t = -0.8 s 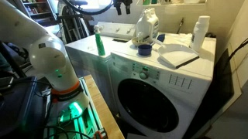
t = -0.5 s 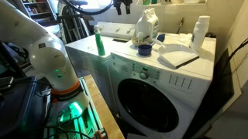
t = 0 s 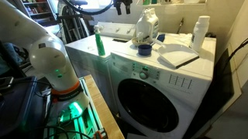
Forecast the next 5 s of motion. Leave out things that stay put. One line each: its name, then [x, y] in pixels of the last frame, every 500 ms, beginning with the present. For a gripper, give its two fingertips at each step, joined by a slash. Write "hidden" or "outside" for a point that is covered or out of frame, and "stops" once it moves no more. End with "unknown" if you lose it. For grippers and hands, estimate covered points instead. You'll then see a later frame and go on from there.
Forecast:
dark marker pen: [144, 39] [144, 39] [144, 39] [144, 39] [144, 39] [144, 39] [144, 39] [144, 39] [146, 37] [148, 31] [145, 41]
gripper: [129, 14]/[121, 15] [129, 14]/[121, 15] [134, 19]/[124, 22] [146, 29]/[135, 33] [148, 31]/[137, 34] [149, 36]/[139, 39] [148, 39]/[141, 41] [147, 41]/[144, 41] [147, 40]/[146, 41] [151, 33]/[149, 34] [147, 43]/[145, 44]

